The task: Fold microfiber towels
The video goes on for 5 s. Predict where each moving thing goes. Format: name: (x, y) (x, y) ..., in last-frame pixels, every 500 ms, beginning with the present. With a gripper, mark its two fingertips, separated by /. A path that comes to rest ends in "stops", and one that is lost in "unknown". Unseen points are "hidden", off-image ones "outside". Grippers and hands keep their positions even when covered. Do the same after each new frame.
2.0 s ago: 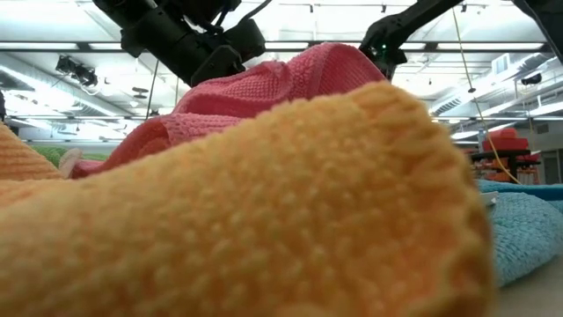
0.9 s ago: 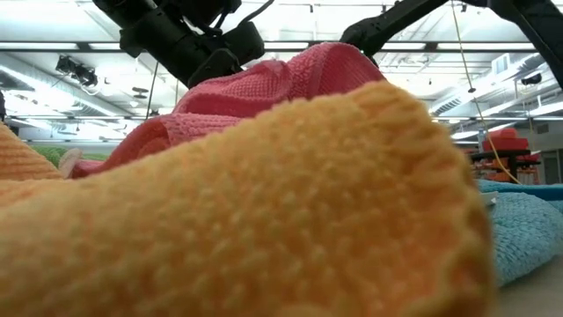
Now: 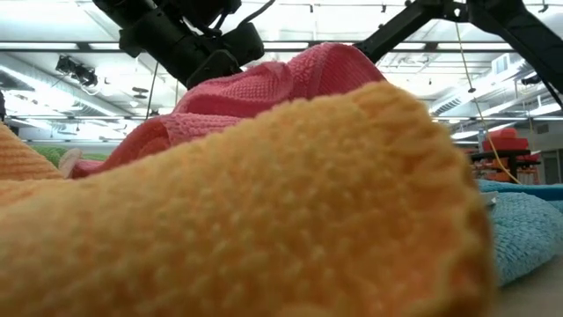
robot's left gripper: (273, 138)/(273, 137) (272, 139)/(272, 138) (272, 139)/(272, 138) (270, 141)/(271, 140) (269, 142)/(270, 141) (269, 142)/(269, 140) (268, 143)/(268, 141) (268, 143)/(268, 142) (265, 137)/(261, 134) (232, 109)/(213, 88) (248, 85)/(226, 45)
robot's right gripper: (319, 181)/(318, 181) (315, 181)/(314, 180) (311, 167)/(312, 164) (316, 158)/(319, 156) (313, 173)/(315, 174) (316, 181)/(319, 182) (312, 186)/(317, 186) (310, 172)/(316, 172) (309, 143)/(313, 145) (290, 95)/(292, 104) (279, 84)/(280, 91)

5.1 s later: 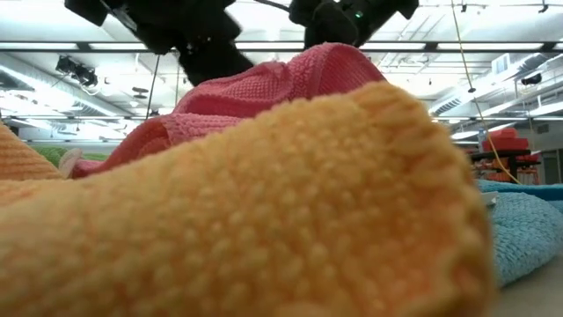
pink microfiber towel: (281, 99) (281, 99) (281, 99) (280, 97) (271, 90) (258, 81) (259, 76) (264, 78) (265, 79) (257, 79) (253, 77)
robot's left gripper: (258, 73)/(237, 31) (282, 91)/(266, 64) (287, 105)/(280, 92) (281, 55)/(281, 54) (274, 22)/(274, 21) outside outside outside outside outside outside
robot's right gripper: (285, 89)/(285, 95) (307, 81)/(308, 87) (327, 81)/(329, 88) (334, 62)/(329, 72) (320, 69)/(312, 78) (315, 59)/(309, 69) (310, 64)/(307, 74) (310, 44)/(312, 49) (316, 28)/(320, 30) (320, 92)/(324, 89) (311, 116)/(313, 119)

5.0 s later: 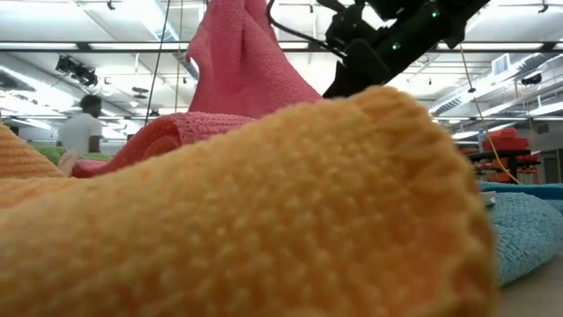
pink microfiber towel: (253, 77) (252, 77) (248, 75) (250, 75) (246, 90) (253, 95) (274, 61) (295, 27) (304, 14) (261, 85) (260, 121)
robot's left gripper: outside outside outside outside outside outside outside outside outside (237, 1)/(237, 1) (238, 70)/(238, 70)
robot's right gripper: (311, 116)/(313, 119) (315, 123)/(315, 124) (315, 122)/(314, 124) (317, 122)/(316, 124) (327, 111)/(326, 111) (343, 42)/(343, 42) outside outside outside (398, 36)/(397, 37) (375, 102)/(375, 102)

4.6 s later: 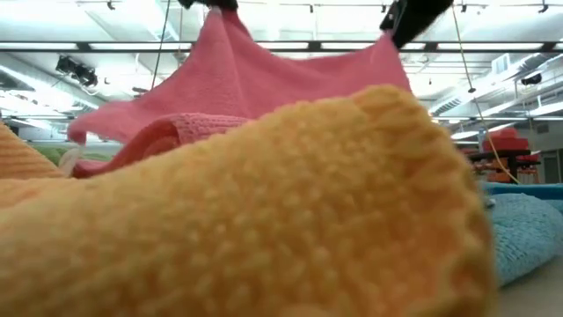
pink microfiber towel: (252, 99) (262, 126) (268, 148) hidden hidden hidden hidden hidden hidden hidden hidden
robot's left gripper: (239, 17)/(239, 16) (240, 76)/(241, 77) (242, 107)/(242, 108) (238, 123)/(238, 123) (228, 144)/(228, 144) (242, 142)/(242, 143) (243, 152)/(243, 152) (246, 153)/(246, 154) (239, 160)/(238, 163) (205, 197)/(203, 199) (195, 202)/(193, 204)
robot's right gripper: (394, 57)/(393, 58) (368, 104)/(368, 104) (359, 119)/(359, 119) (352, 137)/(352, 137) (357, 135)/(357, 135) (358, 140)/(358, 140) (358, 138)/(358, 137) (353, 135)/(353, 134) (371, 151)/(370, 151) stops

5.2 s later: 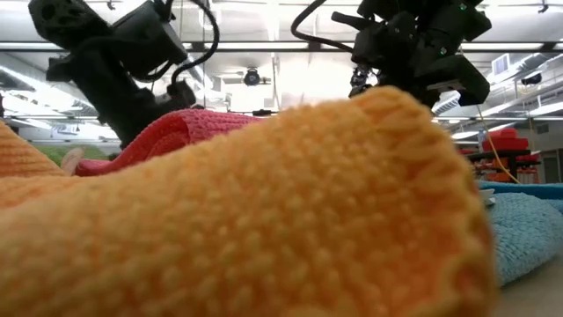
pink microfiber towel: hidden hidden hidden hidden hidden hidden hidden (231, 132) (223, 102) stops
robot's left gripper: (193, 191)/(189, 195) (189, 192)/(176, 202) (184, 184)/(176, 198) (192, 196)/(184, 213) (194, 200)/(188, 212) (190, 203)/(189, 208) (195, 163)/(195, 163) (210, 83)/(210, 83) (198, 31)/(198, 30) (201, 33)/(201, 31) (203, 34)/(203, 32)
robot's right gripper: (371, 150)/(370, 150) (367, 146)/(366, 146) (366, 145)/(365, 145) (362, 141)/(361, 141) (377, 173)/(372, 173) (363, 194)/(352, 190) (357, 145)/(347, 144) (363, 76)/(354, 83) (374, 59)/(362, 69) (340, 97)/(329, 94) (342, 161)/(331, 146)

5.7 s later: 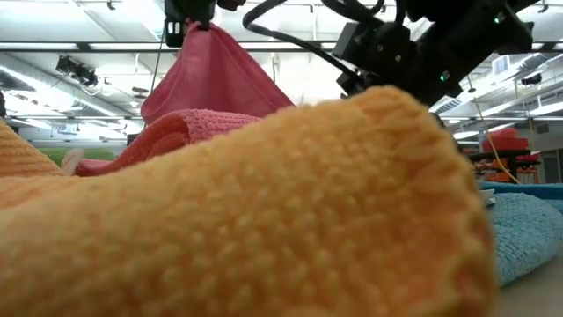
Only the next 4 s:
pink microfiber towel: (225, 100) (230, 102) (262, 107) (236, 120) (233, 133) (233, 145) hidden hidden hidden
robot's left gripper: (203, 35)/(204, 31) (196, 49)/(196, 45) (197, 49)/(198, 45) (204, 62)/(203, 58) (183, 85)/(181, 83) (179, 148)/(176, 148) (175, 150)/(168, 151) (184, 161)/(166, 163) (174, 173)/(163, 178)
robot's right gripper: (326, 172)/(322, 164) (348, 131)/(348, 130) (374, 86)/(373, 86) (407, 146)/(401, 146) (402, 108)/(384, 114) (391, 104)/(376, 110) (387, 101)/(372, 108) (386, 100)/(371, 106) (383, 97)/(368, 104)

